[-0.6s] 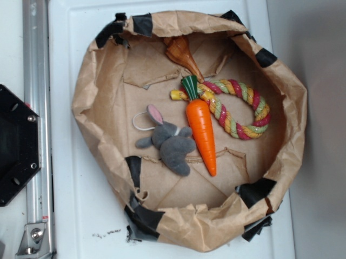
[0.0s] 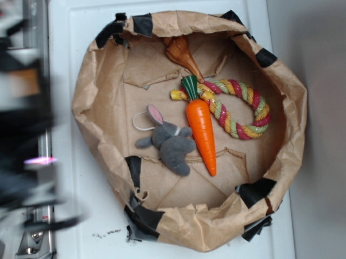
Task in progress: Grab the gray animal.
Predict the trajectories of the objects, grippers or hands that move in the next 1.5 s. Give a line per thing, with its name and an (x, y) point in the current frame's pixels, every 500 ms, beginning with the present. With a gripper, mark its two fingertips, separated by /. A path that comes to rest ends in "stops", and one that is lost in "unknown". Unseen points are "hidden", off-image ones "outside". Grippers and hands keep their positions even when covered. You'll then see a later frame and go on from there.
gray plush bunny: (168, 143) (168, 143) (168, 143) (180, 145)
robot's right gripper: (20, 98)/(25, 187) (159, 91)/(170, 154) (171, 113)/(160, 164) (184, 133)/(173, 169)

